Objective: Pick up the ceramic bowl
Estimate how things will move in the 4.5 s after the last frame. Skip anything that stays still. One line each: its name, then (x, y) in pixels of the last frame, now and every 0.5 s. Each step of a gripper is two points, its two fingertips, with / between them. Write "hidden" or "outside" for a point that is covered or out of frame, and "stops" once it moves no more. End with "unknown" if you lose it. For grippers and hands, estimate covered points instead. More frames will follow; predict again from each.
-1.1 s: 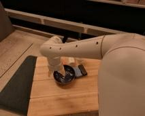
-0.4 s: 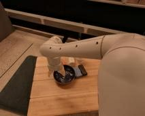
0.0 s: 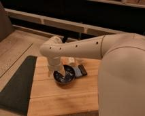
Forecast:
black ceramic bowl: (64, 75) (64, 75) (64, 75) (64, 75) (64, 75) (64, 75) (64, 75) hidden hidden (60, 64)
robot's right gripper: (50, 76)/(65, 75) (50, 76)/(65, 75) (50, 76)/(65, 75) (48, 71)/(61, 67) (47, 69)/(60, 64) (46, 74)/(58, 68) (47, 78)/(58, 73) (52, 79)/(57, 76) (53, 71)/(54, 71) (47, 61)/(47, 60)

